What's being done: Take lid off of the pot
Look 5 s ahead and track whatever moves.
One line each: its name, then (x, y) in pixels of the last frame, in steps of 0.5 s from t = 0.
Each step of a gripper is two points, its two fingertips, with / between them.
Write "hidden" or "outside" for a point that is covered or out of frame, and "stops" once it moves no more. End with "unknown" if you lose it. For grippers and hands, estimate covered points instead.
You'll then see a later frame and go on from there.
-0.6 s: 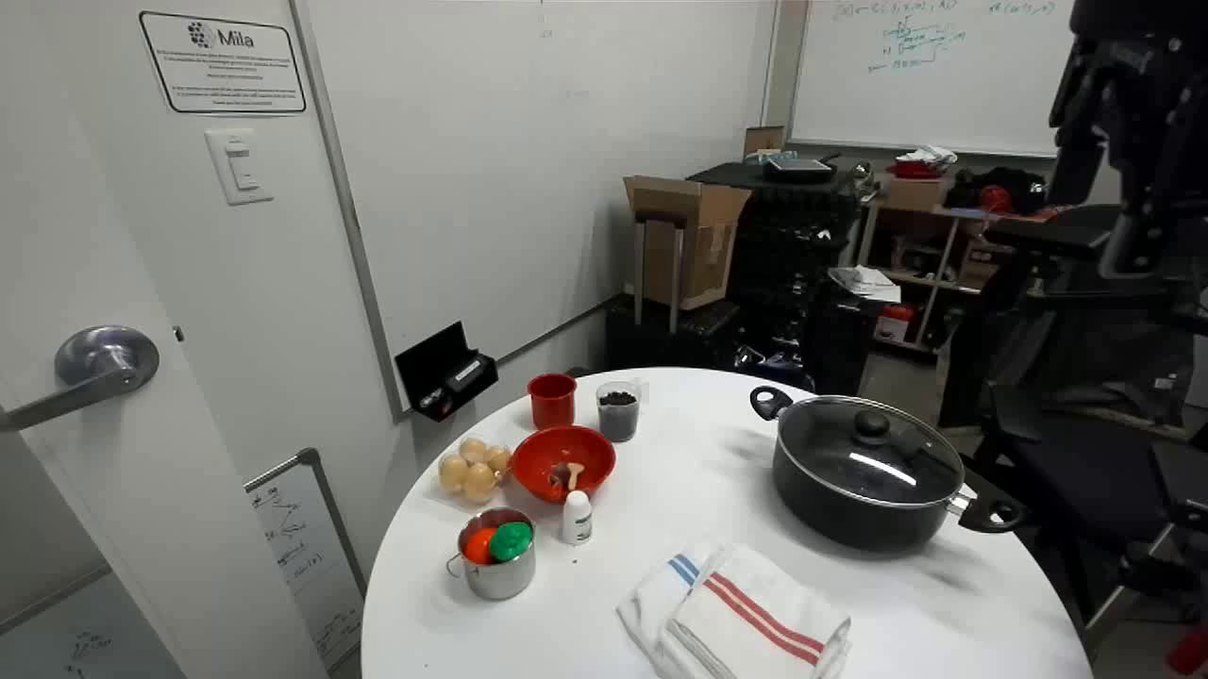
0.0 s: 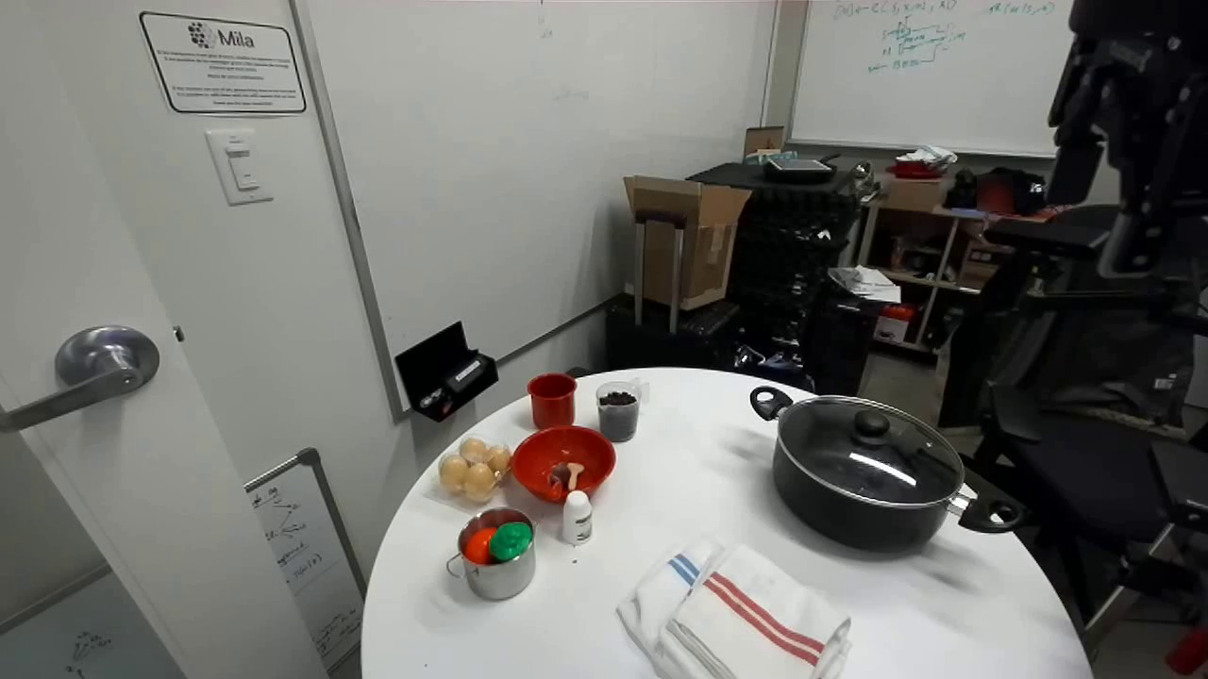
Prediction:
gripper: (1056, 199)/(1105, 265) (1037, 218)/(1079, 282) (956, 298)/(958, 347) (928, 366)/(898, 394) (922, 395)/(876, 408) (927, 413)/(871, 421) (915, 427)/(855, 431) (910, 429)/(848, 430) (900, 431)/(851, 431) (886, 429)/(853, 428) (887, 426)/(854, 425)

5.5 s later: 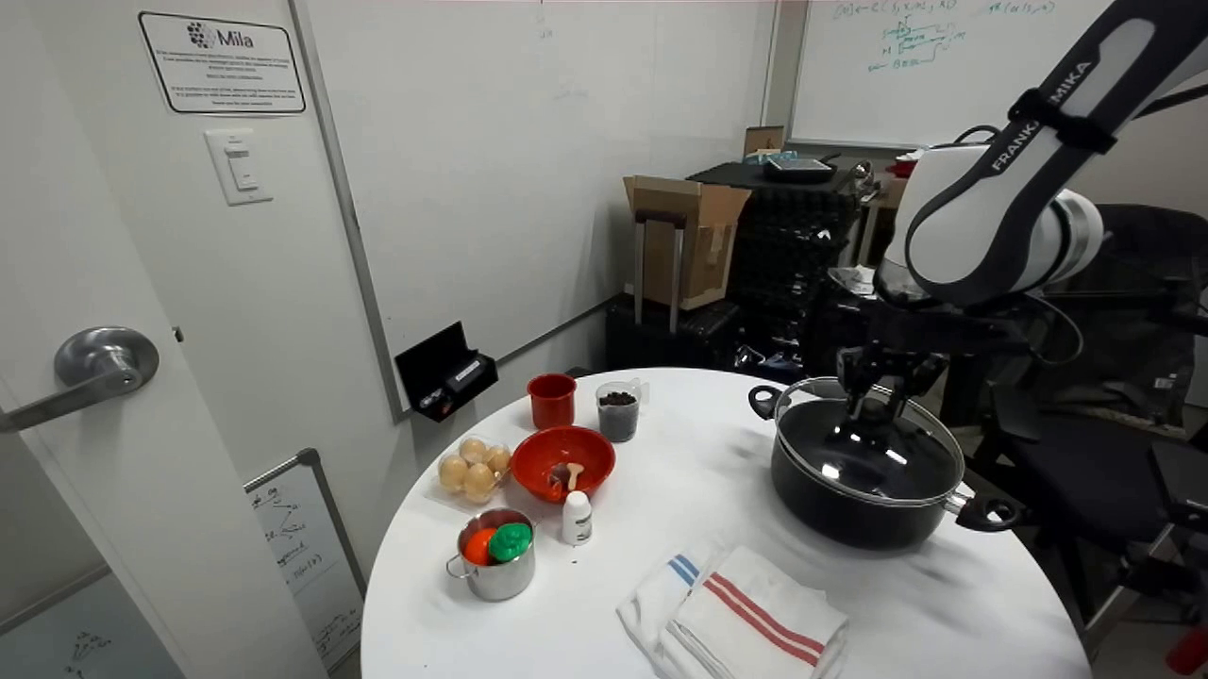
glass pot lid with black knob: (870, 439) (833, 439) (804, 466) (787, 497) (774, 525) (769, 542) (766, 555) (759, 562) (751, 567) (744, 564) (737, 561)
gripper: (887, 418)/(853, 416) (852, 413)/(821, 415) (815, 429)/(786, 441) (800, 459)/(780, 482) (774, 481)/(763, 504) (773, 500)/(765, 521) (768, 511)/(762, 532) (766, 522)/(761, 543) (751, 524)/(745, 545) (739, 518)/(731, 541) (736, 510)/(725, 540)

